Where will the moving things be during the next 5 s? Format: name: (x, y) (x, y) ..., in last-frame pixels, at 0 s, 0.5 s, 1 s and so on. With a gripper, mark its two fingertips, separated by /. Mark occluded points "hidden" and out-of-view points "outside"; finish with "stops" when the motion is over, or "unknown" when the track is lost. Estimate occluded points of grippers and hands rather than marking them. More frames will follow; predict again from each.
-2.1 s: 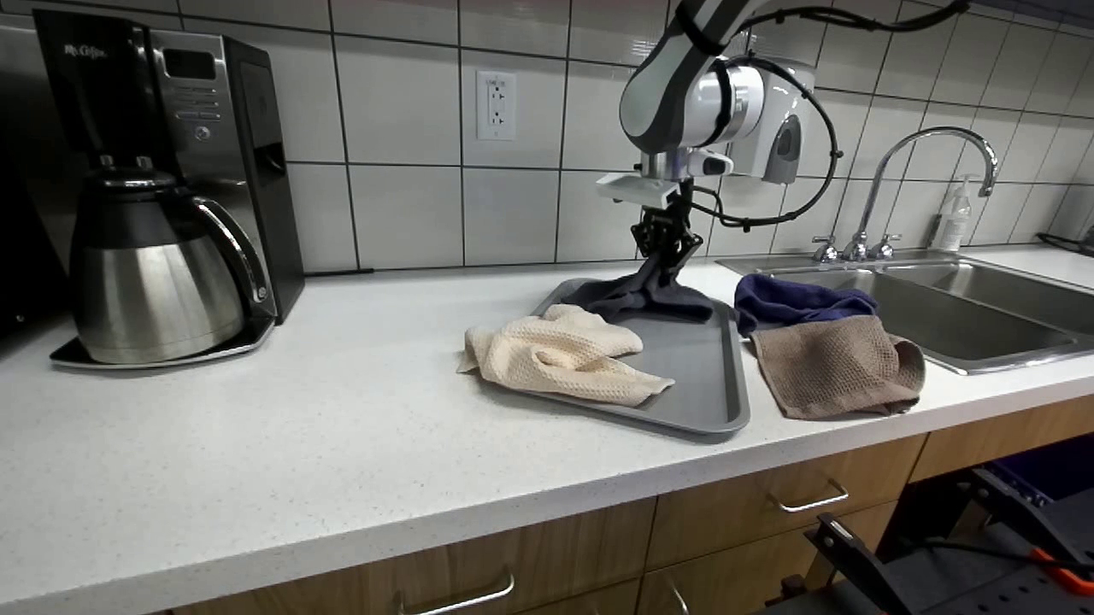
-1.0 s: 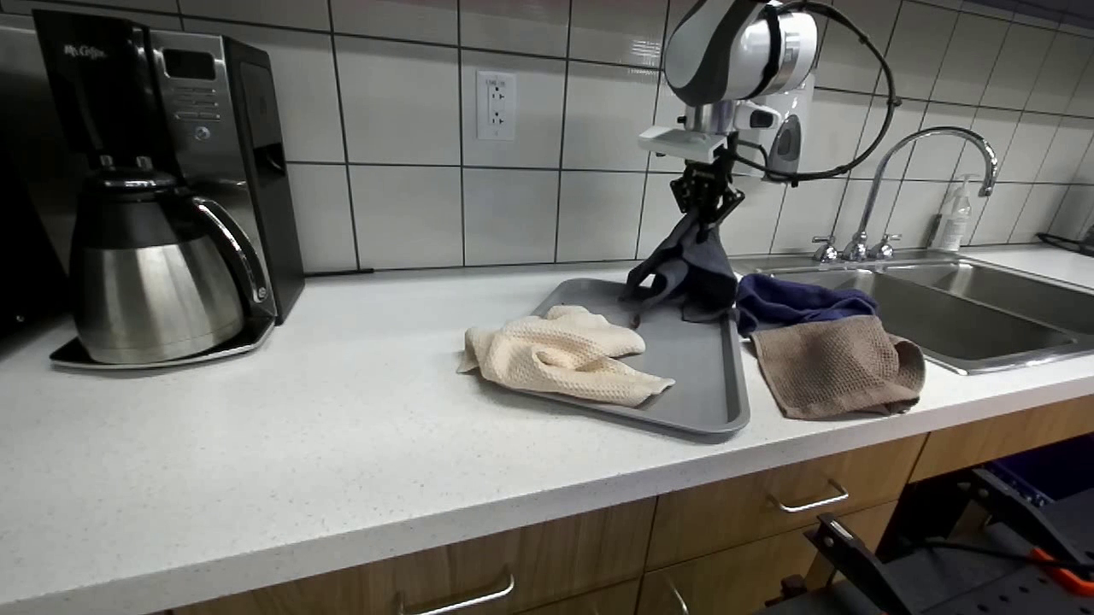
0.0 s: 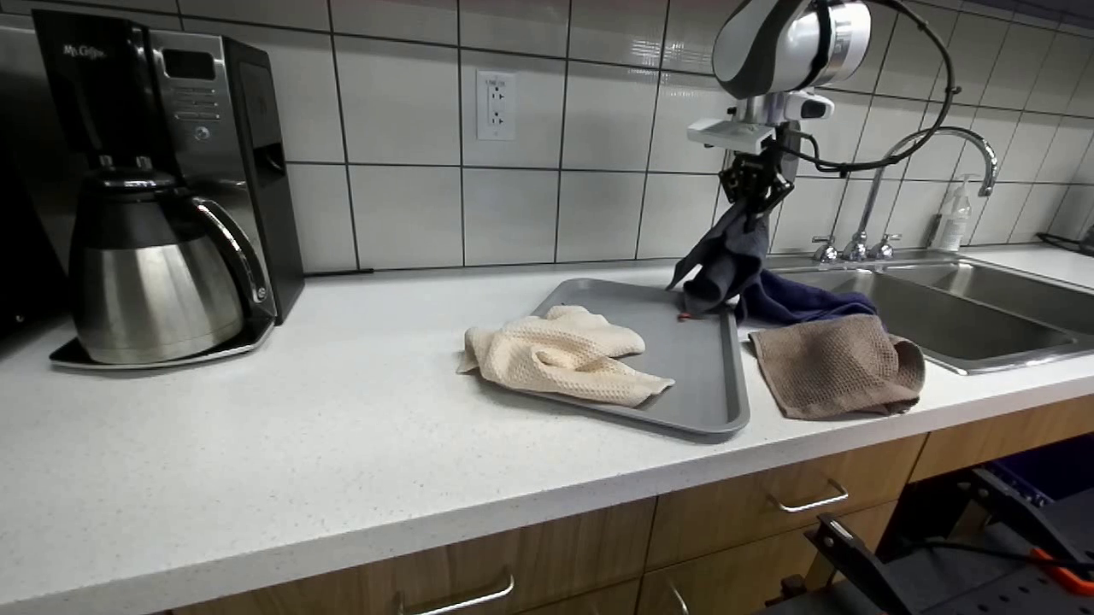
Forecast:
gripper: (750, 231)/(746, 230) (743, 230)/(739, 229) (730, 232)/(726, 231) (726, 229)/(723, 228) (728, 226)/(725, 225) (732, 227)/(729, 226) (738, 227)/(735, 225) (737, 231)/(734, 230) (729, 243)/(726, 242) (725, 256)/(722, 255) (720, 268)/(717, 267)

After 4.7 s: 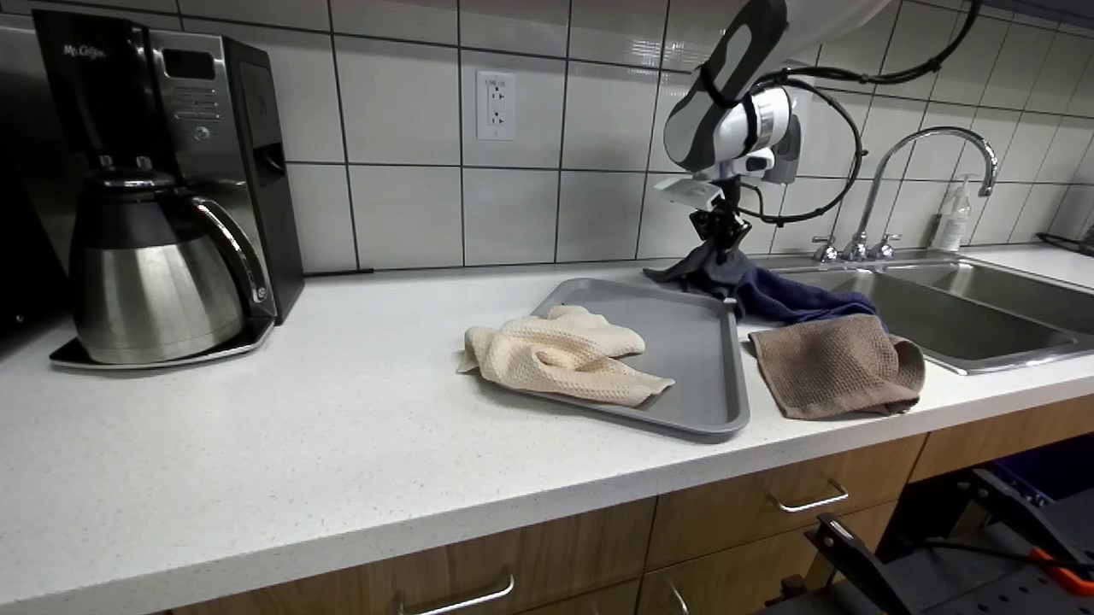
gripper: (723, 263)/(720, 262) (719, 271)/(713, 269) (727, 270)/(700, 261) (723, 265)/(687, 254) (720, 258)/(682, 248) (719, 253)/(678, 244) (712, 256)/(667, 248) (703, 259)/(654, 250) (691, 262)/(640, 253) (674, 263)/(620, 254) (654, 276)/(597, 266)

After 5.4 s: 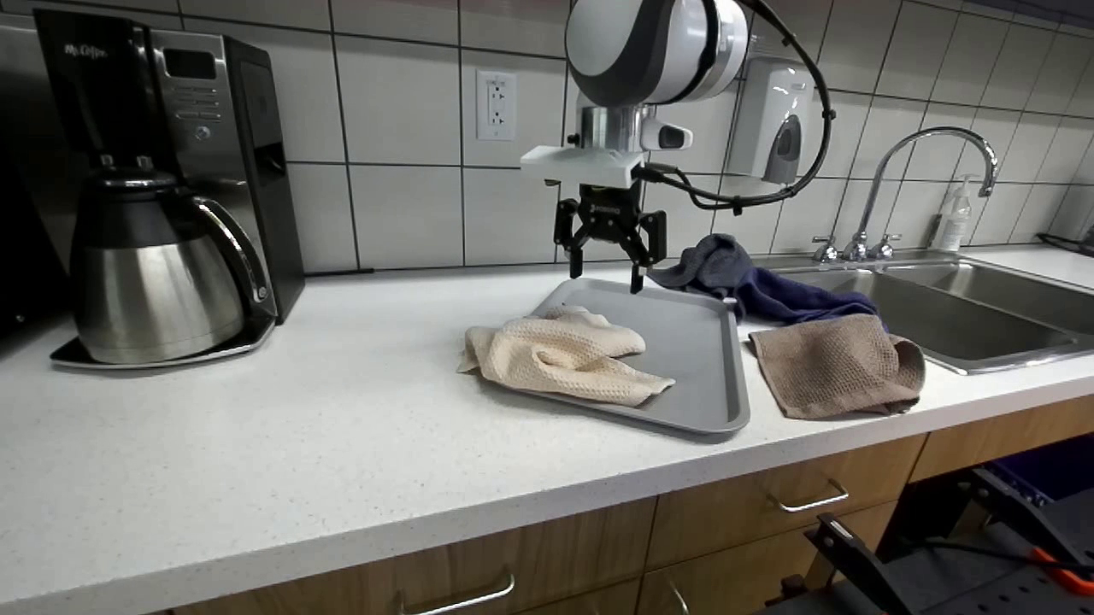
cream waffle towel: (562, 357) (562, 357) (562, 357) (562, 357) (562, 358) (562, 360) (562, 361) (560, 358) (549, 348) (528, 335) (505, 336)
gripper: (635, 290)/(578, 277) (613, 301)/(554, 285) (594, 318)/(534, 299) (590, 339)/(529, 319) (588, 355)/(526, 334) (581, 370)/(531, 352) (560, 369)/(547, 363) (554, 361)/(550, 360) (545, 325)/(542, 324) (531, 292)/(528, 291) (515, 272)/(511, 271)

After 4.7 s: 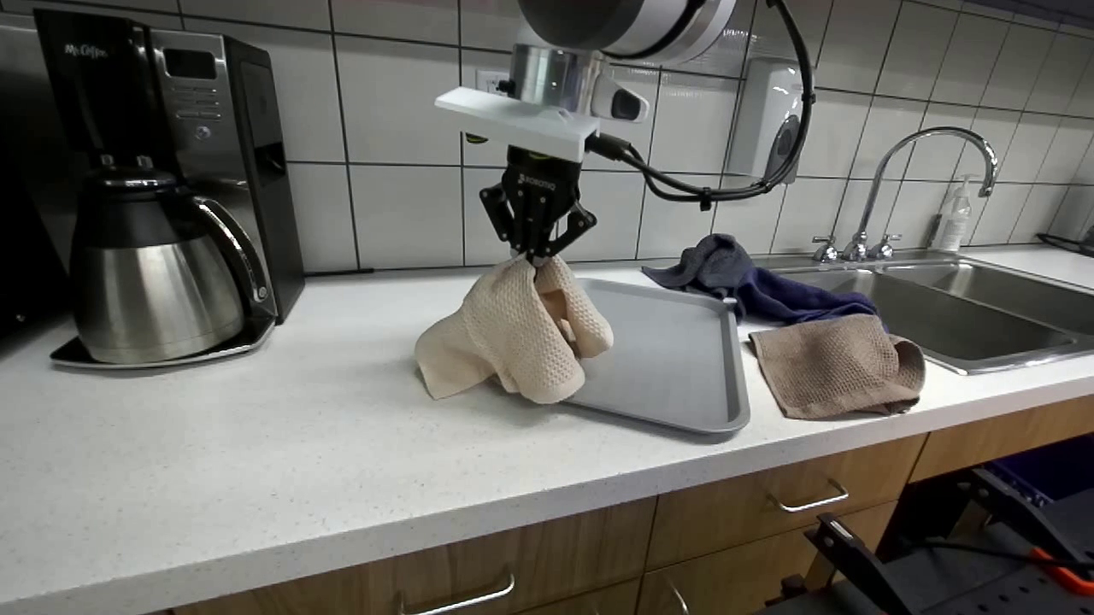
cream waffle towel: (516, 333) (494, 337) (470, 321) (441, 333) (410, 356) (380, 377) (371, 393) (361, 409) stops
gripper: (526, 282)/(523, 281) (501, 263)/(498, 262) (471, 245)/(467, 244) (440, 250)/(435, 249) (408, 273)/(404, 272) (379, 290)/(374, 289) (369, 305)/(364, 305) (372, 323)/(368, 322) (381, 339)/(377, 339) (390, 345)/(372, 344) (411, 329)/(347, 325)

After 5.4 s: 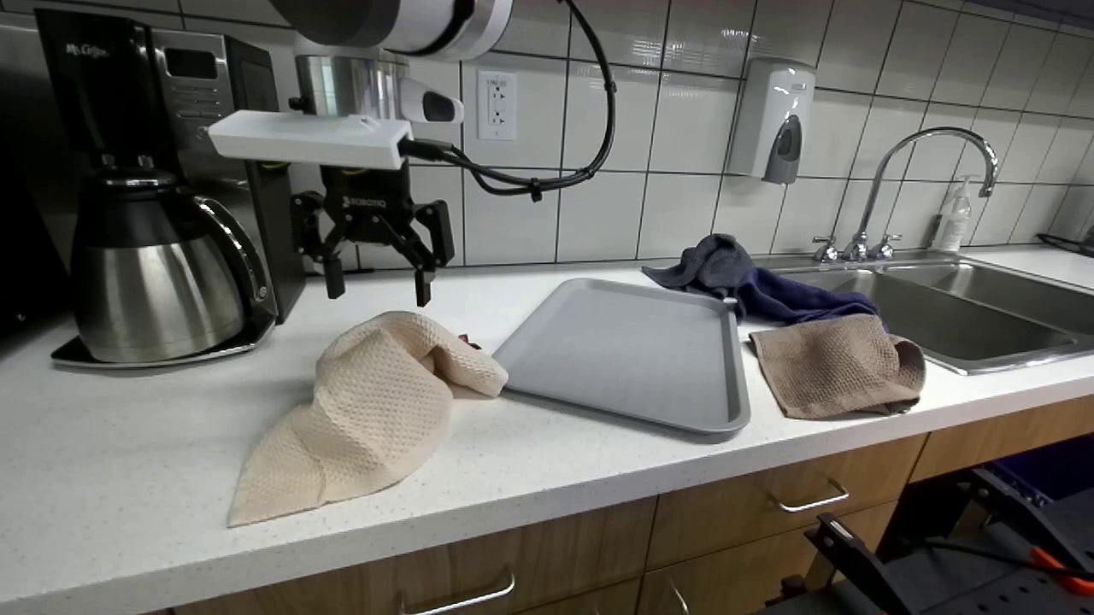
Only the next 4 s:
gripper: (422, 301)/(340, 296) (433, 274)/(351, 268) (465, 259)/(381, 254) (525, 245)/(440, 244) (595, 233)/(511, 234) (647, 232)/(565, 230) (694, 231)/(614, 228) (729, 227)/(650, 223) (747, 224)/(667, 219)

